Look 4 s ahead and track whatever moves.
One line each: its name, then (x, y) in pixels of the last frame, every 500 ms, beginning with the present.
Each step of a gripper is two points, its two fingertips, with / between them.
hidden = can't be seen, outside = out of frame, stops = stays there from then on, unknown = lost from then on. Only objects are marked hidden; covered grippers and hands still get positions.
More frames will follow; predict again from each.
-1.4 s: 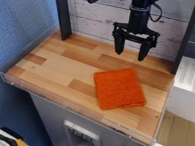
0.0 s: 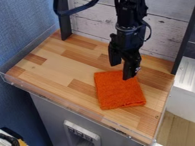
folded orange cloth: (119, 89) (119, 89) (119, 89) (119, 89) (119, 87) (121, 78) (121, 73) stops
black robot gripper: (115, 65)/(129, 79) (117, 77)/(122, 81) (118, 87)/(119, 89) (119, 90)/(121, 93) (119, 91)/(122, 93) (121, 83)/(125, 84) (120, 76)/(127, 79) (118, 69)/(131, 73) (114, 61)/(138, 67)

